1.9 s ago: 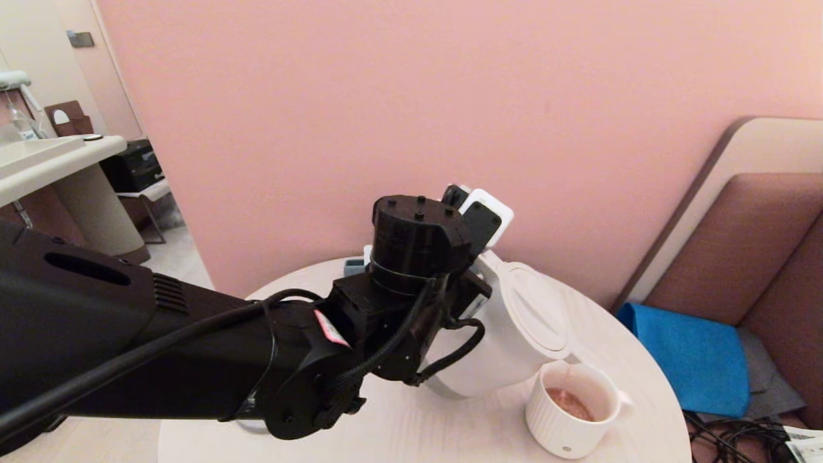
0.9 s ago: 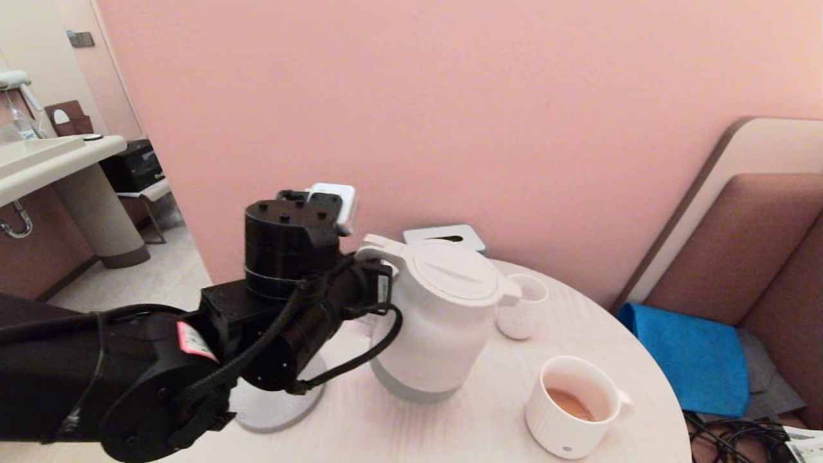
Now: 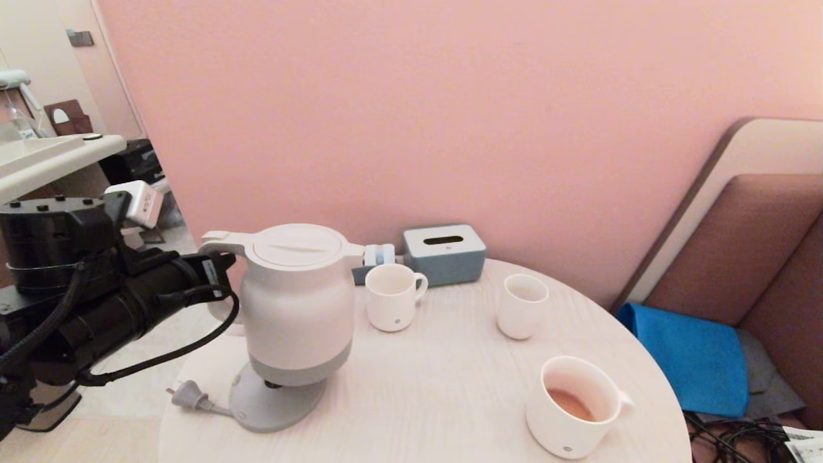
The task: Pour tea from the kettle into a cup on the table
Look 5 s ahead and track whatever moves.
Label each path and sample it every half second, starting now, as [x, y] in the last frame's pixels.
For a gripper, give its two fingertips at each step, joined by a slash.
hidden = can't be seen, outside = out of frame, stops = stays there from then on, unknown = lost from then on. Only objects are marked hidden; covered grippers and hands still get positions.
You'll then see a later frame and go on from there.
white electric kettle: [293, 304] [267, 316] [263, 341] [258, 344] stops
robot's left gripper: [219, 244]/[230, 242] [187, 268]/[198, 265] [186, 290]/[197, 287] [177, 302]/[188, 299] [177, 312]/[188, 310] [178, 316]/[189, 314] [171, 320]/[199, 315] [157, 322]/[209, 313] [149, 331]/[209, 323] [137, 337]/[204, 330] [144, 350]/[152, 349]

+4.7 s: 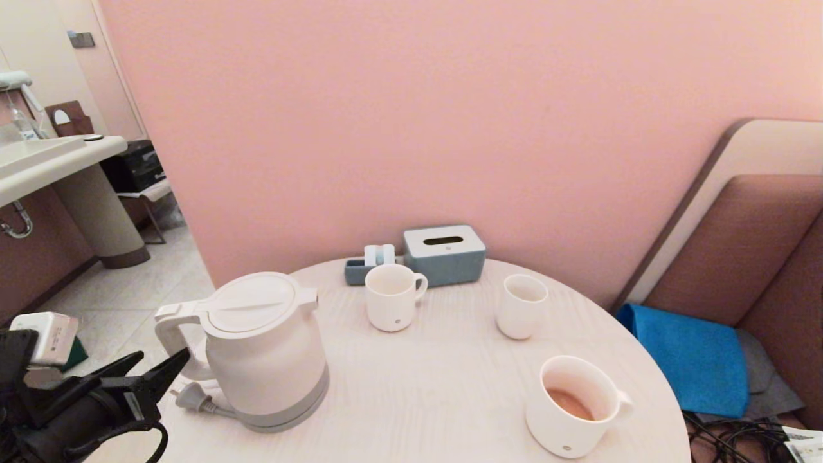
robot's left gripper: [140, 346]/[185, 342] [125, 355]/[128, 355] [2, 415]/[6, 416] outside outside stops
robot's right gripper: outside outside outside outside outside outside outside [697, 376]/[699, 376] [671, 391]/[673, 391] [665, 401]/[666, 401] [658, 363]/[660, 362]

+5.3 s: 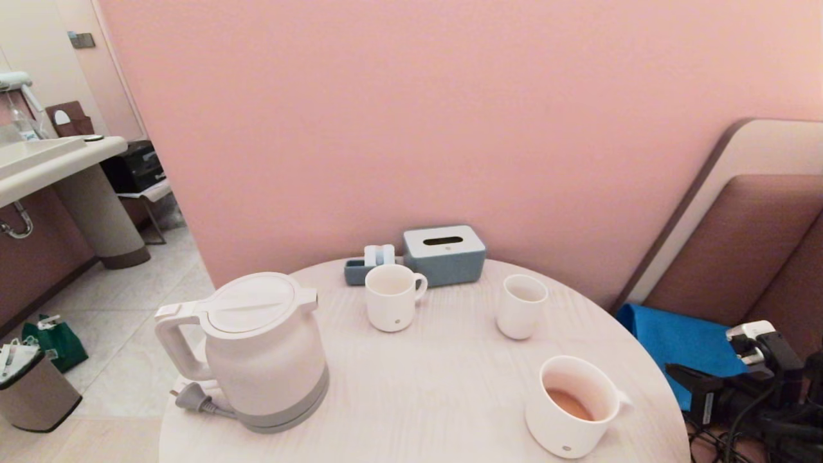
robot's right gripper: [668, 363]/[670, 363] [666, 392]/[667, 391] [650, 435]/[652, 434] [652, 422]/[653, 422] [632, 426]/[650, 418] [627, 422]/[666, 411] [615, 407]/[662, 395] [609, 409]/[660, 397] [605, 398]/[658, 387] stops

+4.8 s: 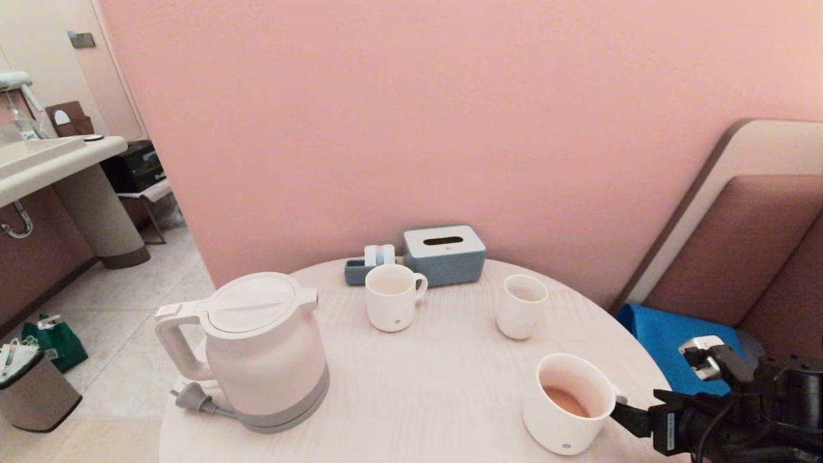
large white ribbed mug: [570, 404] [570, 404] [570, 404] [567, 400] [567, 400] [562, 401] [569, 398] [577, 395] [581, 388] [592, 366] [594, 350]
robot's right gripper: [601, 395]/[655, 386] [599, 398]/[652, 390] [595, 388]/[648, 382] [591, 378]/[642, 372] [586, 380]/[637, 374] [580, 381]/[630, 374] [596, 379]/[615, 376] [606, 376]/[608, 376] [609, 365]/[612, 365] [619, 346]/[622, 346] [624, 333]/[627, 333]

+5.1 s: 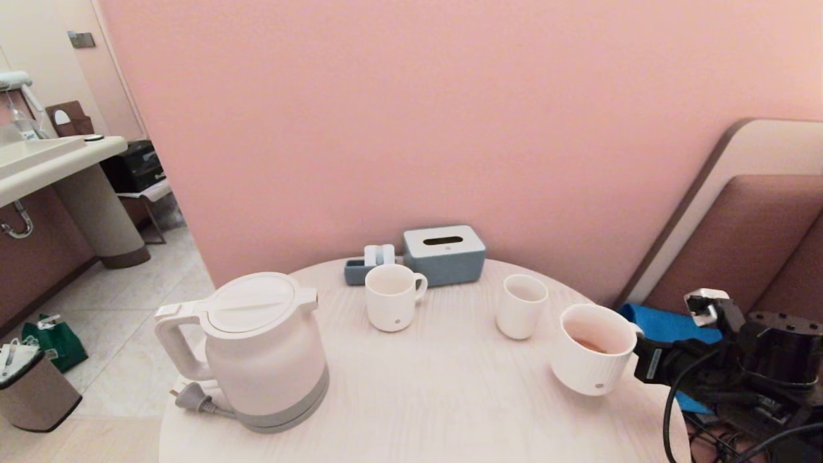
large white ribbed mug: [594, 349] [606, 310] [605, 282] [597, 269] [584, 265] [577, 262] [574, 261] [571, 261] [571, 260] [573, 258] [571, 252]
robot's right gripper: [624, 330]/[627, 330] [639, 296]/[641, 296] [642, 257]/[645, 257] [633, 249]/[635, 248] [615, 242]/[618, 242] [611, 233]/[614, 232] [606, 233]/[609, 232] [597, 228]/[600, 226] [596, 229]/[599, 228] [597, 228]/[599, 226] [596, 212]/[598, 210]

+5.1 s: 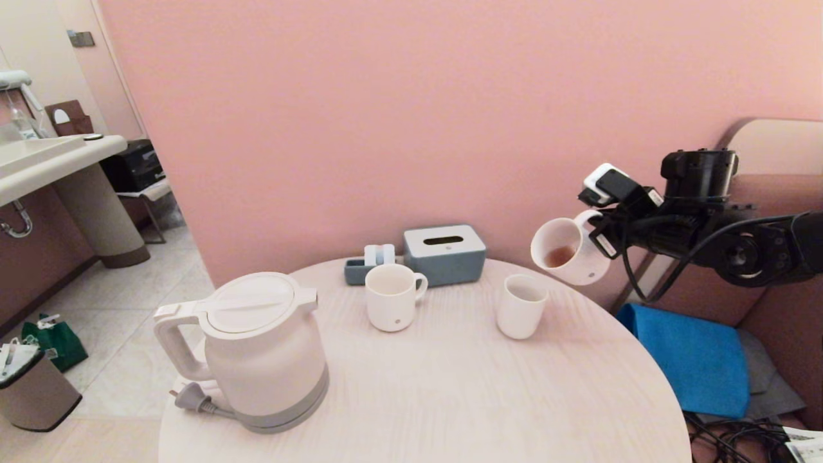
robot's right gripper: [594, 211]/[596, 209] [587, 211]/[589, 209] [578, 212]/[580, 209] [577, 211]/[579, 209] [573, 208]/[574, 205] [568, 202]/[569, 199] [563, 202]/[565, 200] [563, 202]/[564, 200] stops

